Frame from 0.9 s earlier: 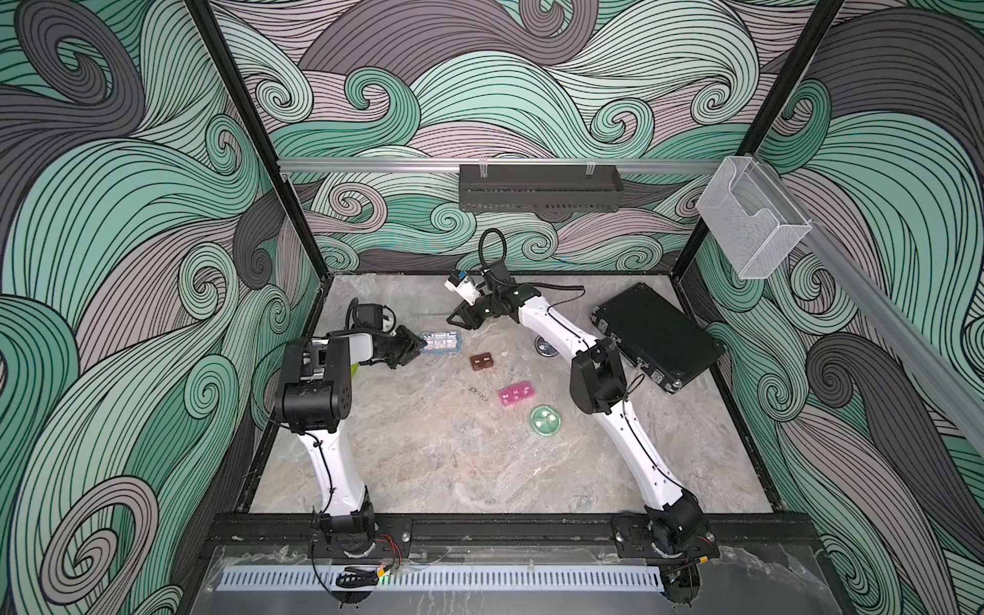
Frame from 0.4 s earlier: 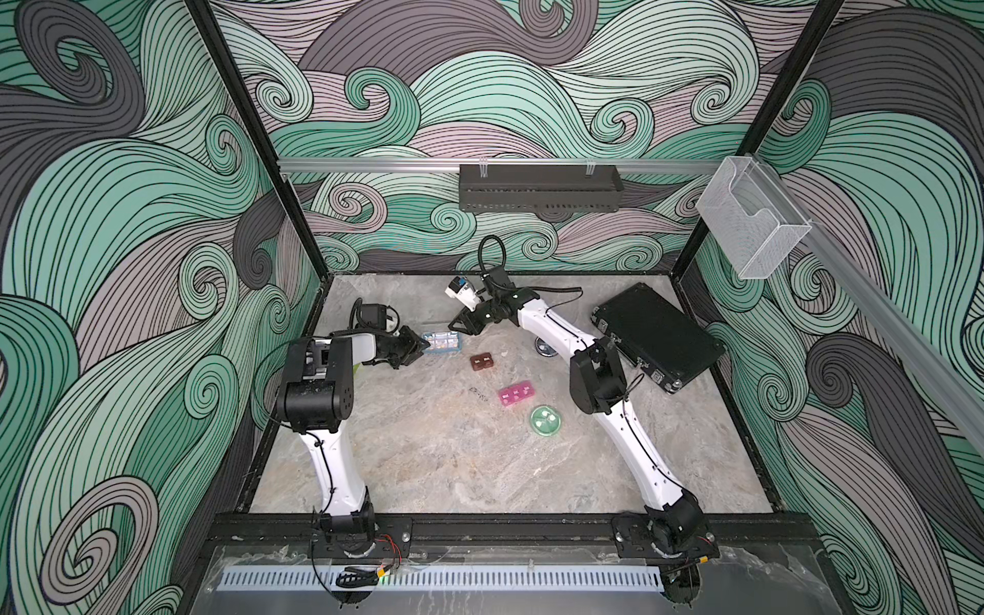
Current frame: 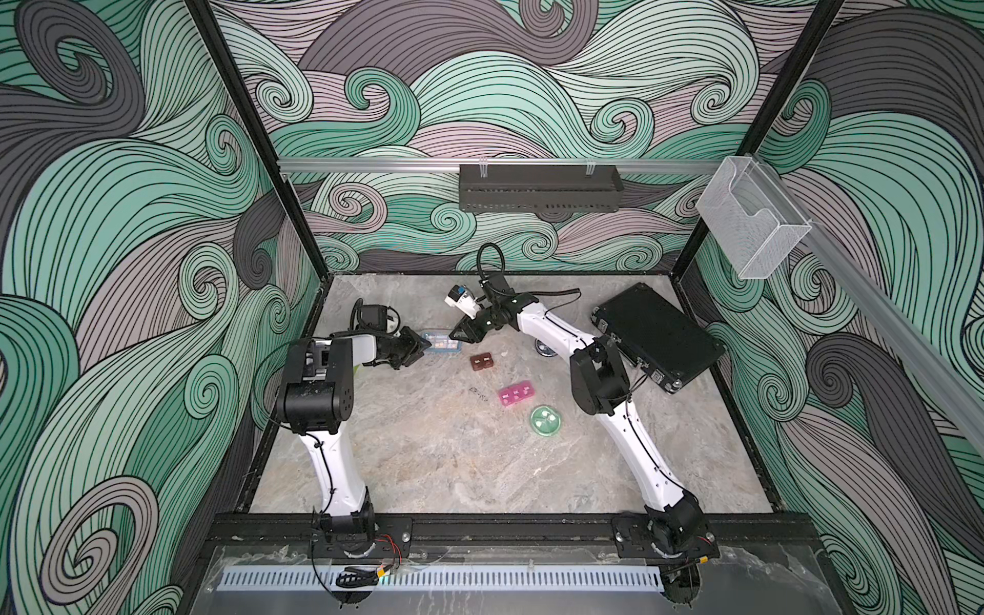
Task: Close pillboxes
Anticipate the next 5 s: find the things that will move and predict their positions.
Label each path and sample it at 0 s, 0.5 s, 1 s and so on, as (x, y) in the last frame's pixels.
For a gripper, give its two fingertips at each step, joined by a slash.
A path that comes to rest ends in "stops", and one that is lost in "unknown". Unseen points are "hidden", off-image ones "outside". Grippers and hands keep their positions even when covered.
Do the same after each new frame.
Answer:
light blue clear-lidded pillbox: (441, 343) (441, 340) (440, 341) (441, 341) (450, 342) (464, 343) (465, 343) (468, 341) stops
robot's left gripper: (424, 353)/(431, 345) (418, 363)/(428, 353) (416, 339)/(427, 328) (422, 346)/(432, 336) (434, 347)/(443, 339) (446, 349)/(456, 342) (447, 349)/(457, 342) (450, 347)/(459, 341) stops
robot's right gripper: (451, 336)/(456, 329) (450, 344)/(456, 335) (454, 343)/(462, 333) (453, 337)/(464, 329) (462, 334)/(475, 332) (475, 341)/(493, 339) (477, 341)/(489, 339) stops

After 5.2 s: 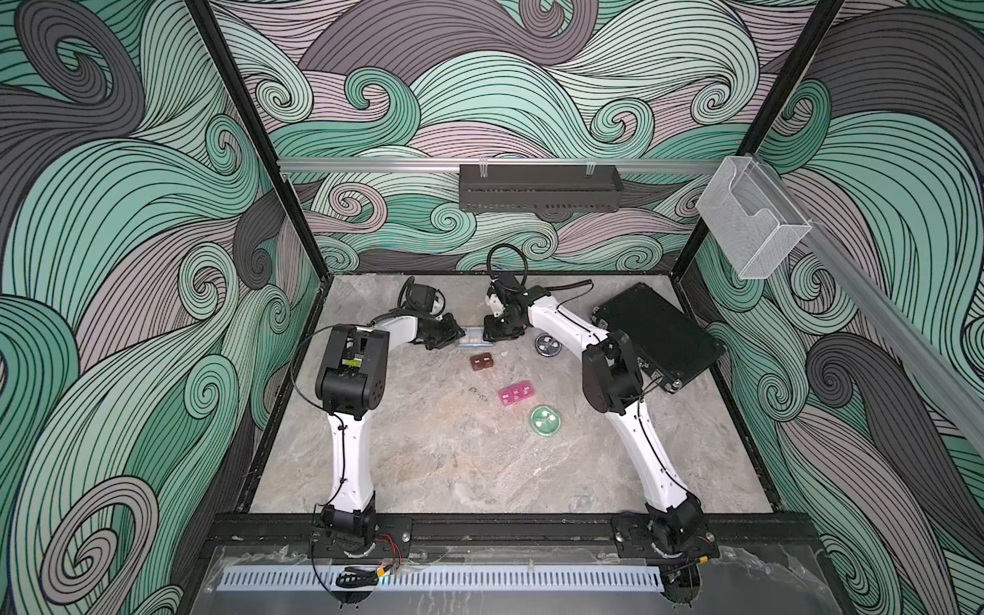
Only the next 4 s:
robot's left gripper: (457, 342)/(465, 338) (460, 343)/(470, 338) (440, 339)/(459, 332) (358, 366)/(395, 355) (355, 359)/(392, 349) (358, 369)/(394, 362) (356, 357)/(391, 350) stops
robot's right gripper: (484, 339)/(496, 338) (482, 343)/(497, 340) (509, 326)/(531, 322) (581, 369)/(615, 362) (592, 369)/(627, 362) (593, 350)/(629, 344) (606, 356)/(642, 355) stops

